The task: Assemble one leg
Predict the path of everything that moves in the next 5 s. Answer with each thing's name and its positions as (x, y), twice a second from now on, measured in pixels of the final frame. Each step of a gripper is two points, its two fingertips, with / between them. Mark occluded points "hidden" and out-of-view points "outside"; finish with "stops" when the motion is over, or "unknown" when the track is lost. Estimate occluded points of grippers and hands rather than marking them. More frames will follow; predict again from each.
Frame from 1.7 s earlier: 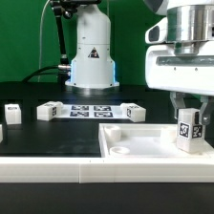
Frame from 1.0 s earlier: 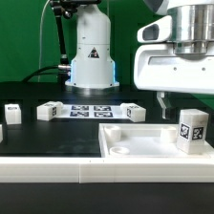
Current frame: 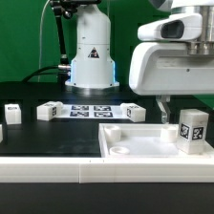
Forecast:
gripper: (173, 123)/(211, 122) (181, 123)/(202, 122) (184, 122)/(203, 123) (186, 121)/(204, 124) (189, 120)/(201, 124) (182, 120)/(205, 127) (176, 121)/outside (172, 123)/outside (174, 124)/outside (176, 124)/(212, 124) (186, 124)/(202, 124)

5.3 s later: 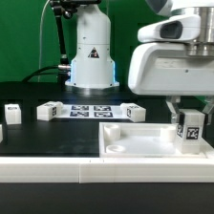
gripper: (182, 124)/(200, 124) (182, 124)/(202, 125) (182, 123)/(199, 126) (184, 123)/(197, 126) (175, 122)/(205, 128) (169, 123)/(211, 128) (175, 124)/outside (177, 125)/outside (180, 125)/(211, 124) (186, 125)/(203, 125) (182, 124)/(202, 125)

